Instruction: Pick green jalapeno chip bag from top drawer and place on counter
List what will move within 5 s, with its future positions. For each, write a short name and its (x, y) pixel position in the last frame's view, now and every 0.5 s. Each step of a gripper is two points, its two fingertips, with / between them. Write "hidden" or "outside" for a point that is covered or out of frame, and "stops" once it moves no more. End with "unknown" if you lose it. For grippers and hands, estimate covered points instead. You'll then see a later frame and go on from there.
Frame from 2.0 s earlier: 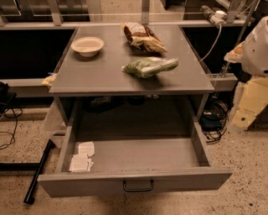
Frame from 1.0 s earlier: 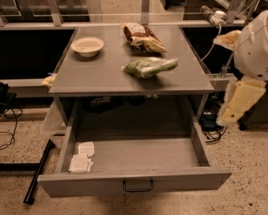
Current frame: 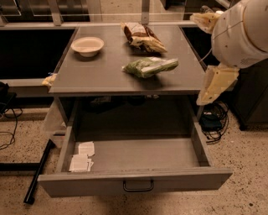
robot gripper: (191, 17)/(199, 104) (187, 23)/(194, 105) (178, 22)/(182, 99) (166, 20)/(171, 92) (155, 28)/(160, 83) (147, 44)/(154, 76) (145, 47)/(153, 80) (144, 53)/(152, 81) (146, 57)/(150, 76) (151, 55)/(154, 71) (154, 54)/(157, 70)

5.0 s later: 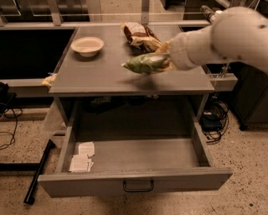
green jalapeno chip bag: (148, 63) (154, 65) (159, 68) (163, 84) (166, 100) (164, 115) (161, 121) (156, 125) (150, 128) (147, 130) (147, 130)
robot gripper: (154, 54)/(157, 70) (161, 54)/(165, 72) (165, 59)/(169, 76) (169, 73)/(173, 90) (173, 87)/(178, 104) (171, 104)/(177, 120) (168, 113)/(173, 127) (162, 118)/(167, 130) (156, 122)/(161, 133) (152, 126)/(157, 136) (152, 126)/(157, 136)

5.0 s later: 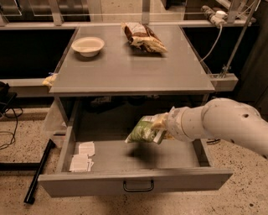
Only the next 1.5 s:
green jalapeno chip bag: (147, 130) (147, 129) (153, 137) (158, 145)
robot gripper: (152, 126)/(157, 136) (151, 125)/(158, 136) (145, 116)/(164, 144) (139, 107)/(169, 151)

